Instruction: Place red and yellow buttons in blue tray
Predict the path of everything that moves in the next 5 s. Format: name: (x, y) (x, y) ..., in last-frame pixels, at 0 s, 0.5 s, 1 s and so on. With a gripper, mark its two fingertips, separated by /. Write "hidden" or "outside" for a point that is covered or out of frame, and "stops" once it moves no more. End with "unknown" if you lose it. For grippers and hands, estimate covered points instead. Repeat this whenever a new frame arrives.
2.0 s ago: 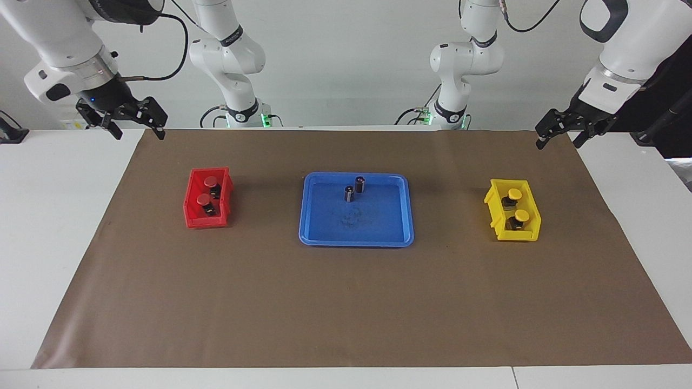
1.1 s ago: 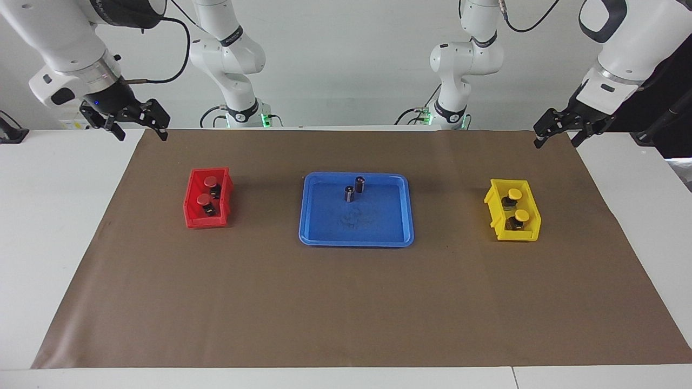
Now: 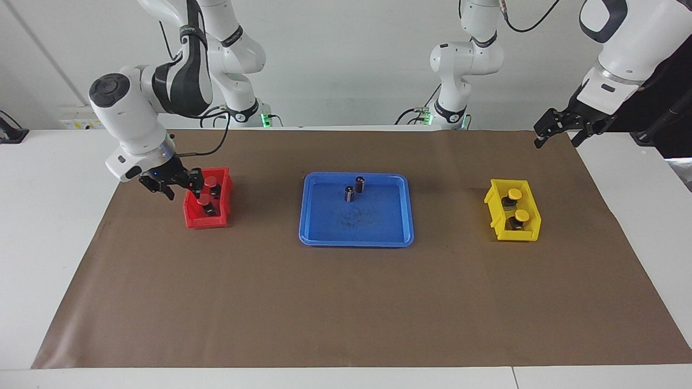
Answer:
red push button: (205, 203) (205, 203) (205, 203) (205, 203) (205, 203) (214, 202) (254, 202) (317, 214) (345, 219) stops
robot's left gripper: (540, 145)/(575, 144) (540, 145)/(574, 144) (540, 146)/(574, 145) (533, 155)/(566, 153) (530, 163)/(563, 162) (525, 170)/(557, 171) (522, 174)/(553, 175) (516, 180)/(541, 181) (514, 191)/(535, 191) (513, 195)/(534, 195) (509, 196)/(529, 196)
robot's right gripper: (172, 197)/(197, 196) (186, 204)/(208, 204) (196, 206)/(215, 205) (196, 205)/(214, 203) (197, 204)/(211, 202) (193, 198)/(207, 196) (258, 196)/(273, 195) (322, 207)/(336, 209) (338, 217)/(351, 219) (339, 219)/(352, 221) (331, 214)/(356, 218)

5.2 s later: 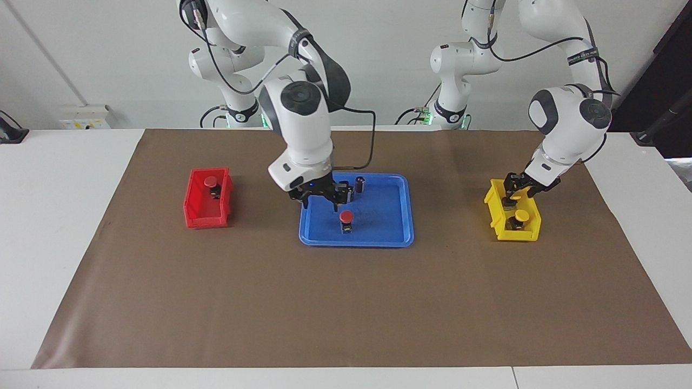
red push button: (213, 187) (213, 187) (213, 187) (213, 187) (213, 187) (213, 187) (211, 187) (205, 184) (207, 175) (229, 171) (254, 180)
yellow push button: (511, 199) (511, 199) (511, 199) (511, 199) (511, 199) (517, 184) (469, 182) (418, 191) (391, 207) (374, 215) (373, 218)
robot's left gripper: (509, 196)/(529, 196) (508, 196)/(527, 196) (506, 196)/(526, 196) (505, 196)/(524, 196) (508, 196)/(521, 196) (520, 178)/(533, 178) (459, 172)/(473, 170) (411, 190)/(424, 187) (380, 202)/(392, 198) (368, 214)/(379, 210) (367, 216)/(378, 212)
robot's right gripper: (311, 207)/(338, 210) (209, 182)/(237, 180) (191, 180)/(215, 177) (193, 187)/(215, 184) (198, 187)/(218, 183) (201, 187)/(218, 183) (204, 186)/(216, 184) (195, 182)/(208, 179) (193, 170)/(208, 167) (216, 167)/(232, 165) (248, 177)/(264, 176)

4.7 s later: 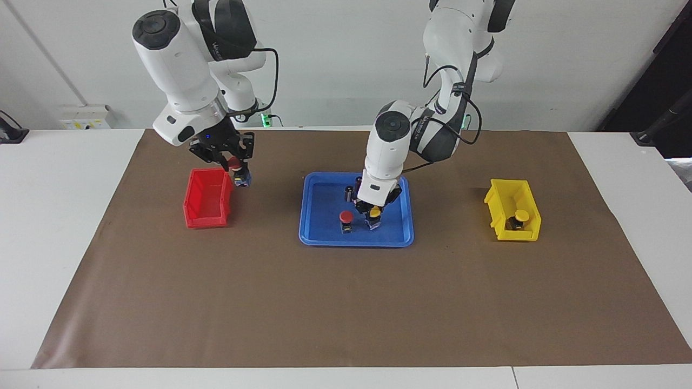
red push button: (238, 172) (263, 184) (282, 191) (298, 203) (310, 211) (319, 217) stops
robot's left gripper: (367, 215)/(379, 211) (367, 217)/(378, 213) (364, 218)/(381, 212) (372, 213)/(393, 205) (437, 206)/(466, 198) (484, 210)/(515, 205) (522, 217)/(553, 214) (519, 217)/(545, 215) (514, 215)/(536, 214) (513, 218)/(534, 216) (514, 220)/(528, 219)
robot's right gripper: (228, 168)/(244, 167) (254, 181)/(270, 180) (275, 188)/(291, 187) (287, 201)/(301, 200) (305, 209)/(319, 208) (315, 216)/(329, 215) (313, 220)/(327, 219) (304, 220)/(328, 218) (241, 187)/(278, 188) (166, 154)/(204, 157) (131, 144)/(169, 146)

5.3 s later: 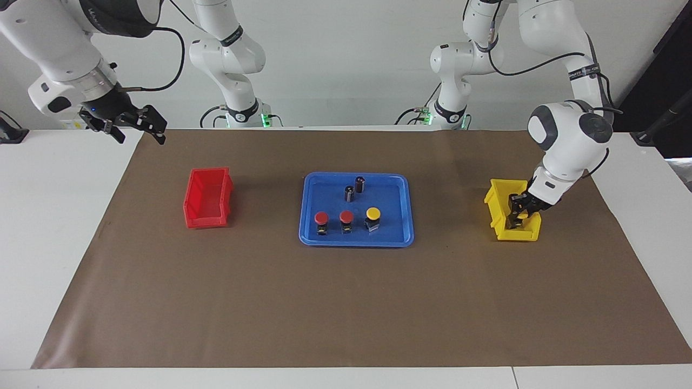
yellow push button: (518, 218) (506, 193) (440, 192) (421, 204) (402, 216) (396, 219) stops
robot's left gripper: (515, 216)/(527, 216) (505, 192)/(519, 189) (432, 191)/(445, 188) (396, 208)/(409, 205) (391, 219)/(403, 216) (389, 220)/(403, 217) (386, 220)/(411, 214) (441, 204)/(471, 198) (502, 171)/(534, 167) (518, 155)/(552, 153) unknown

